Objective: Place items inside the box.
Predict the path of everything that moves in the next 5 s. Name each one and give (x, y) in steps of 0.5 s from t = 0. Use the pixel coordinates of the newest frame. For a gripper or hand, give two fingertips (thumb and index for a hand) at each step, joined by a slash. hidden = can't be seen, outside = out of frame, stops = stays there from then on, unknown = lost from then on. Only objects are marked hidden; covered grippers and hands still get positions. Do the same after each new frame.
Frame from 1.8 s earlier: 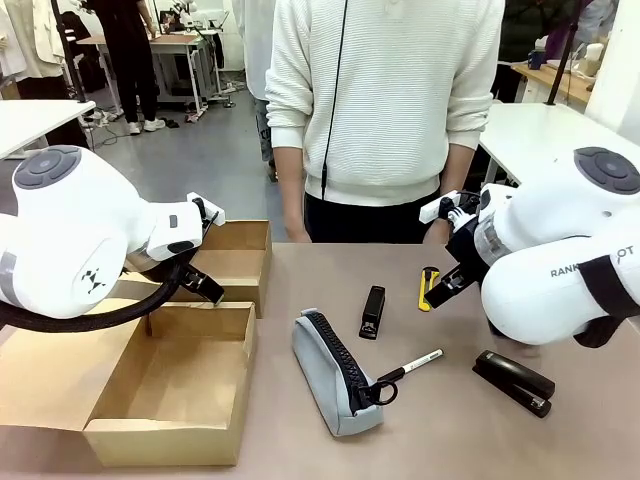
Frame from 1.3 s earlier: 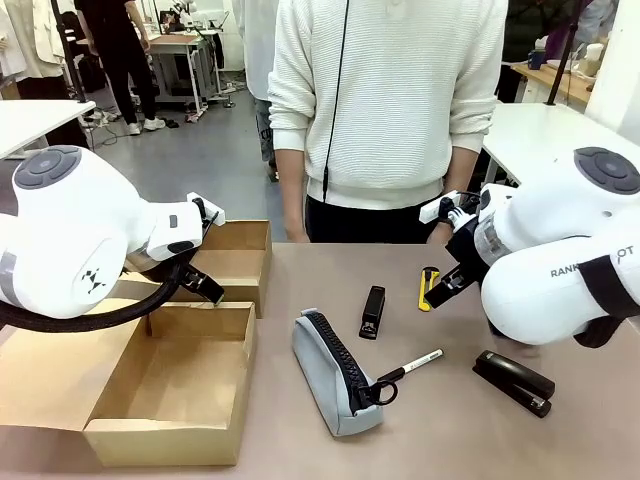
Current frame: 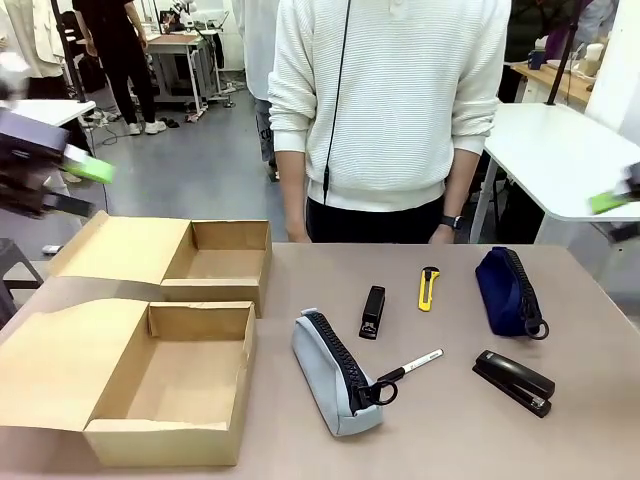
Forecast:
navy blue pencil case: (509, 292) (509, 292) (509, 292) (509, 292) (509, 292) (489, 278) (401, 228) (333, 213) (211, 226) (213, 255) (212, 257)
hand on the left: (309, 248)/(300, 262) (308, 248)/(299, 262) (308, 248)/(299, 262) (307, 248)/(298, 262) (308, 247)/(299, 262) (329, 233)/(321, 249) (381, 185)/(380, 201) (334, 177)/(325, 190) (212, 201)/(191, 207) (214, 243)/(195, 250) (233, 244)/(217, 253)
hand on the right: (429, 246)/(436, 260) (424, 242)/(431, 254) (420, 239)/(425, 248) (432, 243)/(442, 250) (499, 274)/(530, 283) (490, 275)/(521, 285) (411, 213)/(438, 224) (357, 174)/(354, 197) (402, 241)/(410, 249) (418, 247)/(425, 260) outside
robot's left gripper: (92, 171)/(81, 208) outside outside stops
robot's right gripper: (634, 245)/(616, 208) outside outside (605, 253)/(584, 219) outside outside outside outside (602, 281)/(574, 241) (564, 291)/(529, 253) (395, 315)/(347, 291)

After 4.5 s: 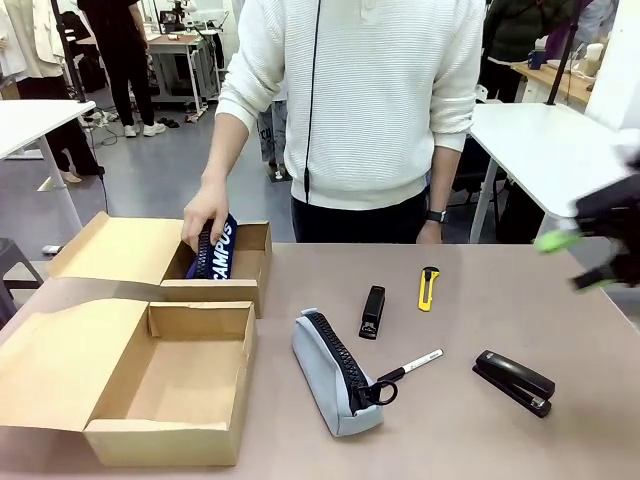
small black stapler: (372, 312) (372, 312) (372, 312) (372, 312) (372, 312) (371, 312) (366, 310) (367, 304) (378, 322) (398, 365) (383, 366)
yellow utility knife: (428, 289) (428, 289) (428, 289) (428, 289) (428, 289) (428, 289) (428, 289) (428, 289) (413, 270) (349, 210) (262, 214)
hand on the left: (214, 243)/(195, 250) (233, 244)/(217, 253) (251, 244)/(240, 256) (265, 245)/(257, 258) (262, 243)/(254, 256) (264, 243)/(256, 256) (273, 243)/(265, 257) (294, 246)/(286, 259) (322, 233)/(314, 250) (350, 201)/(344, 228) (265, 216)/(267, 234)
hand on the right: (418, 247)/(425, 260) outside outside outside outside outside outside (420, 282)/(440, 286) (419, 273)/(433, 285) outside outside
robot's right gripper: (564, 291)/(529, 253) (395, 315)/(347, 291) (418, 313)/(369, 292) (399, 317)/(354, 301) (385, 335)/(343, 321) (375, 331)/(357, 326) (370, 328)/(361, 325) (374, 324)/(357, 319) (381, 341)/(357, 337) (405, 380)/(380, 383) (398, 381)/(373, 384)

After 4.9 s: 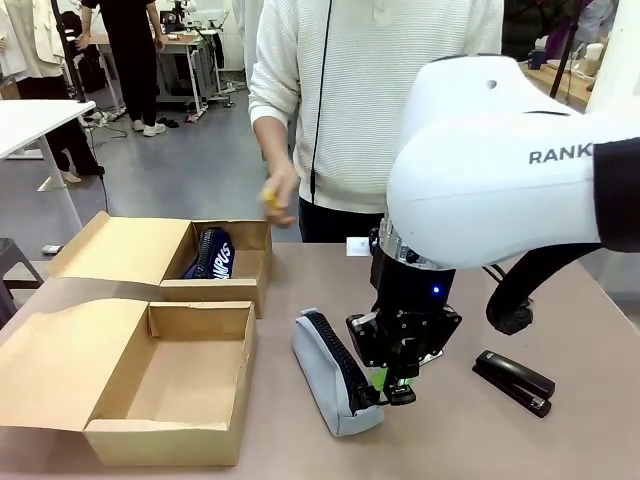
small black stapler: (402, 368) (312, 363) (230, 376) (192, 369) (172, 381) (170, 388) stops
yellow utility knife: (271, 199) (237, 257) hidden hidden hidden hidden hidden hidden hidden (239, 268) (239, 268)
white marker with black cap: (410, 366) (410, 366) (410, 366) (410, 366) (410, 366) (410, 366) (410, 366) (410, 366) (410, 366) (410, 368) (405, 342)
hand on the left: (272, 203)/(279, 222) (243, 257)/(230, 270) outside outside outside outside outside outside outside outside outside
hand on the right: outside outside outside outside outside outside outside outside outside (394, 367)/(422, 381) (398, 338)/(417, 350)
robot's right gripper: (403, 383)/(379, 387) (297, 377)/(269, 373) (222, 398)/(194, 393) (200, 384)/(173, 380) (180, 395)/(154, 391) (197, 394)/(135, 386) (195, 389)/(134, 381) (205, 364)/(139, 352) (249, 365)/(185, 343) (252, 349)/(190, 319) (263, 365)/(199, 334)

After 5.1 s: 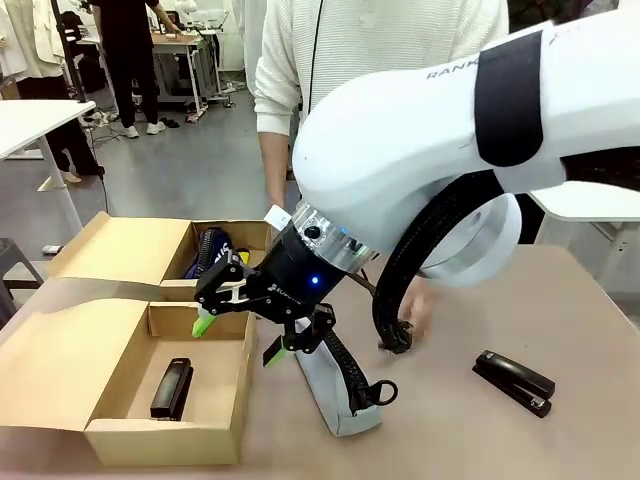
white marker with black cap: (404, 335) hidden (247, 211) (249, 229) (252, 252) (254, 270) stops
hand on the left: outside (352, 195)/(344, 214) (265, 199)/(258, 216) (260, 212)/(252, 228) (282, 228)/(272, 241) (297, 240)/(285, 252) (288, 242)/(278, 254) (279, 244)/(270, 256) (278, 244)/(270, 258) (287, 244)/(279, 258) (291, 244)/(282, 257)
hand on the right: (399, 331)/(416, 342) outside (390, 223)/(397, 233) (393, 230)/(400, 240) (397, 238)/(404, 250) (399, 244)/(406, 255) (395, 237)/(401, 247) (390, 230)/(395, 239) (399, 239)/(408, 249) (447, 308)/(472, 314) (492, 379)/(530, 373)
robot's right gripper: (263, 366)/(199, 335) (274, 347)/(215, 313) (450, 276)/(438, 213) (598, 277)/(637, 221) (612, 328)/outside (611, 319)/outside (611, 319)/outside (599, 326)/(636, 275) (565, 333)/(577, 288) outside outside

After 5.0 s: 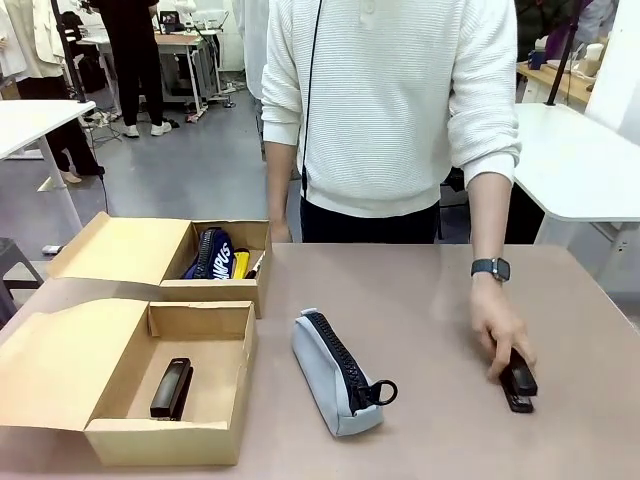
large black stapler: (513, 374) (430, 291) (346, 207) (306, 227) (267, 248) (244, 261) stops
light blue pencil case: (338, 374) (338, 374) (338, 374) (338, 374) (338, 374) (338, 374) (338, 374) (338, 374) (338, 374) (356, 365) (379, 353)
hand on the left: (291, 244)/(282, 257) (325, 217)/(310, 248) (358, 191)/(339, 239) (317, 219)/(296, 251) (276, 246)/(253, 264) (262, 246)/(241, 254) (280, 215)/(268, 223) (272, 227)/(262, 238) (264, 240)/(256, 253) stops
hand on the right: (492, 379)/(530, 373) (420, 281)/(442, 292) (348, 182)/(354, 211) outside outside outside outside outside outside outside outside
robot's right gripper: outside outside (635, 323)/outside (435, 344)/(422, 333) (367, 353)/(329, 369) (379, 350)/(338, 367) (353, 351)/(309, 366) (352, 370)/(308, 386) (345, 375)/(328, 381) (342, 377)/(332, 381) (356, 366)/(352, 367)

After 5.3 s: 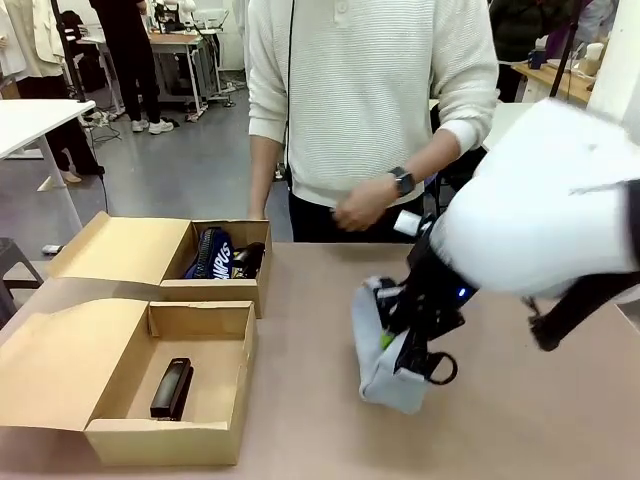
light blue pencil case: (393, 346) (395, 344) (373, 318) (410, 315) (431, 314) (437, 315) (424, 313) (280, 287) (194, 322) (175, 348) (170, 364)
cardboard box with hinged lid: (180, 262) (180, 262) (187, 247) (210, 254) (215, 263) (216, 267) (216, 267) (216, 267) hidden hidden hidden
hand on the left: (265, 235)/(255, 248) (172, 200)/(168, 217) (159, 171)/(163, 196) (236, 184)/(211, 199) (263, 211)/(244, 217) (270, 207)/(261, 220) (270, 232)/(262, 246) outside outside outside outside
hand on the right: (335, 210)/(338, 222) (150, 241)/(132, 272) (139, 227)/(123, 275) (216, 236)/(216, 258) (246, 255)/(250, 272) (262, 262)/(270, 282) (355, 240)/(364, 252) outside outside outside outside
robot's right gripper: (387, 350)/(383, 349) (392, 345)/(388, 344) (365, 318)/(361, 317) (394, 310)/(390, 309) (432, 317)/(428, 316) (432, 318)/(428, 317) (428, 320)/(423, 319) (289, 279)/(284, 278) (191, 320)/(186, 319) (199, 320)/(194, 320) (173, 350)/(168, 350)

